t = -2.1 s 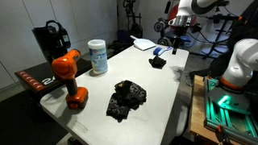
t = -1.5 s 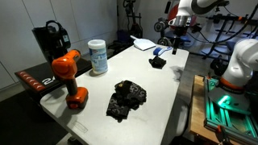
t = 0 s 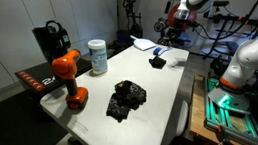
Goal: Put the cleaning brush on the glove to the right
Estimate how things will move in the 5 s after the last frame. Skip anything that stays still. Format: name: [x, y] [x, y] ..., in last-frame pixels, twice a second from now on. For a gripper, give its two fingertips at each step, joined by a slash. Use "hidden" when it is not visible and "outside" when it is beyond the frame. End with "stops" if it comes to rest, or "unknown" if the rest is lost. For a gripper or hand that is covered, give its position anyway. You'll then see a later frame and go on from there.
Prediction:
gripper: [173, 43]/[167, 43] [173, 43]/[166, 43] [173, 43]/[164, 42] [169, 47]/[161, 45] [167, 49]/[159, 48] [164, 51]/[156, 49] [161, 52]/[157, 51] [162, 50]/[159, 50] stops

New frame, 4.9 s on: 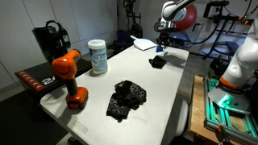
blue and white cleaning brush: [161, 49] [163, 52] [165, 56] [166, 57] stops
gripper: [164, 50]/[161, 50] [165, 53]/[162, 53] [168, 57]/[165, 57] [168, 58]/[161, 57] [169, 54]/[159, 53] [174, 51]/[164, 52] [176, 52]/[166, 54] [176, 52]/[166, 54] [174, 54]/[164, 55] [171, 59]/[161, 59] [167, 62]/[157, 61]

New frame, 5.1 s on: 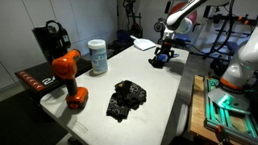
gripper: [167, 63]/[157, 61] [165, 64]/[156, 62] [164, 63]/[156, 60] [162, 62]/[155, 59] [163, 63]/[156, 60] [163, 64]/[158, 62] [162, 63]/[159, 61] [161, 61]/[161, 61] [161, 60]/[161, 60] [158, 56]/[158, 56] [155, 54]/[155, 53]

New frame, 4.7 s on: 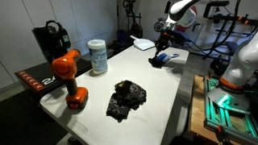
gripper: [157, 55]/[157, 55] [155, 53]/[154, 53] [152, 54]/[152, 54] [150, 55]/[150, 55] [149, 55]/[148, 55] [152, 55]/[146, 54] [155, 53]/[146, 52] [159, 52]/[149, 52] [167, 50]/[157, 51] [178, 44]/[168, 48] [180, 41]/[170, 43]

